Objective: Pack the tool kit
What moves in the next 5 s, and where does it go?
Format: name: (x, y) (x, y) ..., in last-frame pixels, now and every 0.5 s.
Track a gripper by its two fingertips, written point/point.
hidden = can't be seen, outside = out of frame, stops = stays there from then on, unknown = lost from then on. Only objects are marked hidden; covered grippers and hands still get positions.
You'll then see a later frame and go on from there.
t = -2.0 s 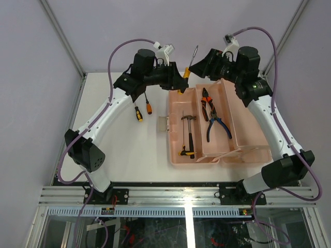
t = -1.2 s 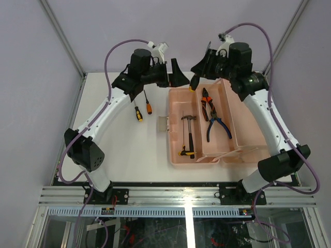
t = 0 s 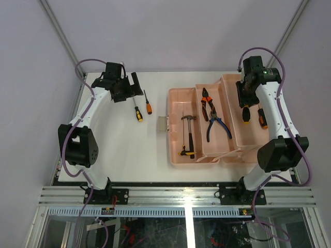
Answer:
large yellow and black screwdriver: (246, 105) (251, 105) (253, 105) stops
slim black and yellow screwdriver: (137, 108) (137, 108) (137, 108) (135, 106) (142, 84) (160, 58) (178, 56) (197, 49) (233, 61) (251, 77) (248, 89)
robot's left gripper: (126, 99)/(142, 93) (126, 117)/(141, 111) (125, 118)/(140, 112) (132, 114)/(133, 113) (143, 84)/(145, 83) (164, 66)/(165, 65) (176, 67)/(176, 66) (163, 61)/(169, 54) (138, 76)/(151, 70) (136, 83)/(150, 77) (135, 92)/(150, 86)
robot's right gripper: (243, 107)/(248, 106) (248, 106)/(254, 105) (246, 107)/(259, 105) (248, 95)/(264, 93) (217, 87)/(230, 88) (179, 82)/(188, 83) (169, 79)/(174, 80) (180, 78)/(183, 77) (241, 79)/(247, 80) (250, 106)/(256, 107) (243, 114)/(248, 114)

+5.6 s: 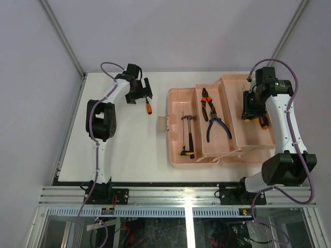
orange screwdriver: (147, 102) (146, 102) (146, 100) (162, 71) (186, 57) (195, 61) (195, 60) (218, 50) (234, 78) (236, 92) (235, 103)
robot's left gripper: (136, 103)/(150, 98) (137, 107)/(151, 103) (145, 105)/(146, 105) (158, 64)/(159, 64) (189, 67)/(189, 67) (193, 66)/(193, 66) (194, 67)/(194, 67) (172, 60)/(180, 56) (163, 71)/(174, 69) (162, 76)/(173, 75) (158, 84)/(170, 82)
robot's right gripper: (244, 118)/(249, 118) (242, 118)/(253, 118) (247, 98)/(261, 98) (218, 87)/(226, 89) (197, 76)/(202, 76) (190, 78)/(195, 78) (187, 81)/(189, 81) (207, 72)/(211, 72) (230, 100)/(235, 100) (235, 110)/(240, 109) (233, 116)/(241, 116)

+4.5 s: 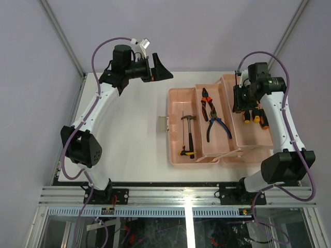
large yellow and black screwdriver: (254, 105) (254, 105) (254, 105) (254, 105) (252, 105) (238, 103) (229, 102) (228, 102) (227, 102) (220, 98) (212, 93)
slim black and yellow screwdriver: (246, 106) (246, 106) (246, 106) (246, 106) (243, 106) (230, 104) (221, 102) (219, 102) (218, 102) (212, 99) (203, 94)
orange screwdriver: (236, 93) (235, 103) (237, 104) (237, 104) (235, 103) (220, 101) (210, 99) (210, 99) (210, 99) (203, 96) (195, 92)
pink plastic toolbox: (222, 121) (222, 121) (222, 121) (222, 121) (220, 121) (205, 119) (195, 117) (193, 117) (192, 117) (193, 115) (194, 111)
robot's left gripper: (162, 76)/(173, 75) (157, 85)/(170, 82) (155, 98)/(170, 94) (157, 107)/(168, 104) (165, 104)/(166, 104) (150, 101)/(151, 101) (146, 99)/(146, 99) stops
robot's right gripper: (235, 111)/(240, 110) (233, 116)/(241, 115) (234, 104)/(246, 103) (251, 97)/(269, 97) (254, 102)/(273, 104) (252, 106)/(268, 108) (247, 113)/(259, 116) (235, 118)/(243, 121) (230, 127)/(235, 130) (238, 122)/(238, 123) (240, 109)/(241, 109)

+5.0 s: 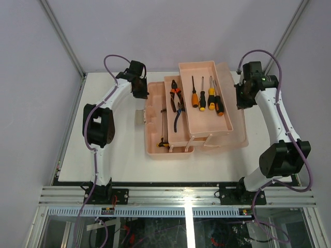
large yellow and black screwdriver: (212, 93) (201, 92) (196, 92) (195, 92) (193, 93) (189, 95) (185, 96) hidden hidden hidden hidden
slim black and yellow screwdriver: (203, 94) (192, 94) (187, 94) (186, 94) (184, 95) (182, 97) (178, 98) hidden hidden (169, 103) (169, 103)
orange screwdriver: (194, 92) (184, 92) (179, 92) (178, 93) (176, 94) (173, 95) (170, 96) hidden hidden (164, 100) (164, 100)
pink plastic toolbox: (194, 111) (192, 110) (190, 111) (189, 111) (187, 110) (185, 109) (183, 108) (178, 111) (175, 114) stops
robot's left gripper: (145, 98)/(145, 98) (138, 105)/(148, 103) (133, 101)/(148, 96) (113, 97)/(128, 89) (123, 113)/(137, 106) (127, 112)/(141, 105) (128, 112)/(142, 105) (133, 109)/(147, 103) (115, 106)/(128, 98) (124, 119)/(135, 110) (133, 126)/(142, 116)
robot's right gripper: (239, 108)/(240, 108) (231, 98)/(232, 97) (225, 92)/(226, 91) (225, 92)/(226, 91) (218, 89)/(219, 88) (209, 89)/(210, 88) (196, 91)/(197, 90) (151, 112)/(159, 105) (153, 110)/(163, 103) (179, 88)/(190, 85) (176, 99)/(185, 96)

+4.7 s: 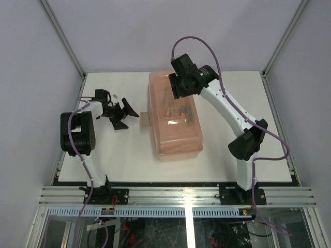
slim black and yellow screwdriver: (169, 103) (169, 103) (170, 102) (172, 102) (173, 102) (174, 101) stops
orange screwdriver: (164, 100) (164, 100) (165, 100) (166, 100) (168, 100) (169, 100) stops
robot's left gripper: (129, 126)/(139, 116) (138, 131)/(147, 122) (142, 126)/(150, 117) (149, 125)/(154, 117) (153, 123)/(156, 114) (155, 118)/(155, 108) (153, 114)/(156, 105) (151, 118)/(156, 110) (152, 120)/(158, 113) (155, 118)/(158, 114) (157, 116)/(159, 114)
robot's right gripper: (177, 96)/(187, 93) (176, 98)/(186, 95) (175, 99)/(184, 97) (173, 100)/(181, 98) (172, 102)/(180, 100) (172, 102)/(180, 100) (173, 102)/(180, 100) (173, 102)/(180, 100) (176, 101)/(180, 100) stops

